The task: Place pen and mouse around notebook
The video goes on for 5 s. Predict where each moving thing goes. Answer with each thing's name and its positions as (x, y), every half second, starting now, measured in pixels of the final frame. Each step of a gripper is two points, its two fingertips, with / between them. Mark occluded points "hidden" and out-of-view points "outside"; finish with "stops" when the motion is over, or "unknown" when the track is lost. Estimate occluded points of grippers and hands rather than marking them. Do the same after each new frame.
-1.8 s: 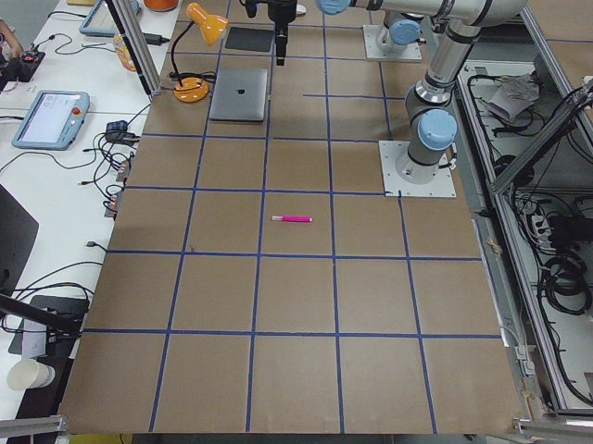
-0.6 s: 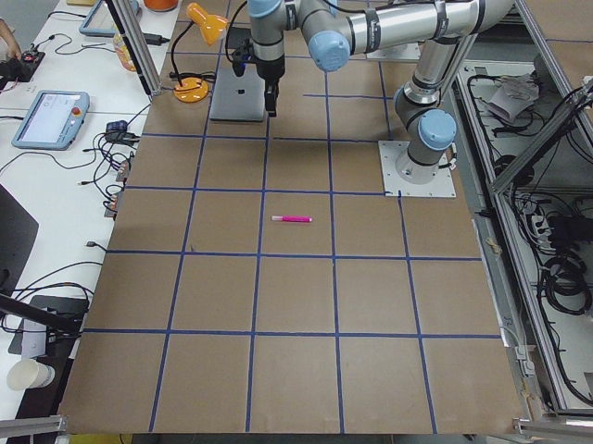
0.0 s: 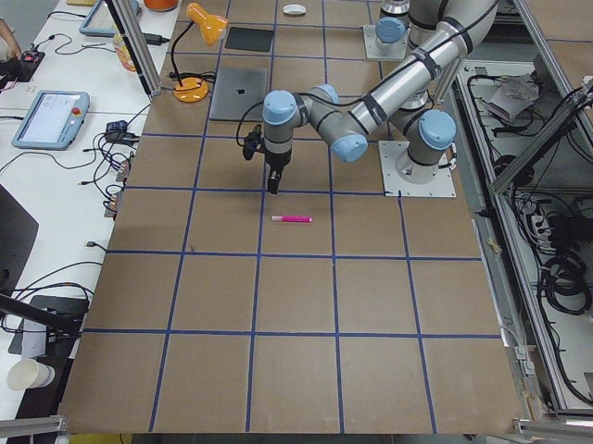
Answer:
pink pen: (292, 219) (292, 219) (292, 219) (292, 218) (293, 217) (293, 219) (293, 221) (291, 214) (287, 204) (288, 175) (290, 138)
robot's left gripper: (275, 192)/(280, 171) (284, 220)/(289, 199) (286, 229)/(289, 214) (288, 224)/(288, 221) (288, 221)/(289, 219) (289, 221)/(289, 218) (288, 223)/(289, 217) (289, 223)/(289, 218) (285, 213)/(285, 209) (280, 176)/(279, 172) (287, 135)/(284, 133)
robot's right gripper: outside outside (287, 2)/outside (290, 10)/(290, 1) (293, 16)/(292, 6) stops

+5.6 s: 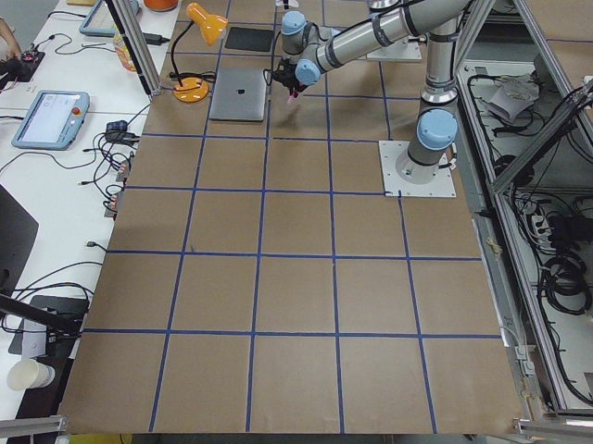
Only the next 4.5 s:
white computer mouse: (287, 3) (272, 14) (256, 24) (247, 32) (246, 36) stops
robot's left gripper: (296, 97)/(293, 96) (304, 94)/(300, 93) (306, 95)/(292, 92) (294, 92)/(279, 80) (281, 81)/(277, 63) (284, 65)/(284, 47) (277, 63)/(277, 45) stops
robot's right gripper: (288, 10)/(287, 3) (272, 17)/(273, 9) (254, 31)/(256, 23) (246, 41)/(248, 34) (246, 42)/(248, 35) (246, 43)/(249, 35) (245, 36)/(249, 25) (263, 12)/(267, 0) outside outside

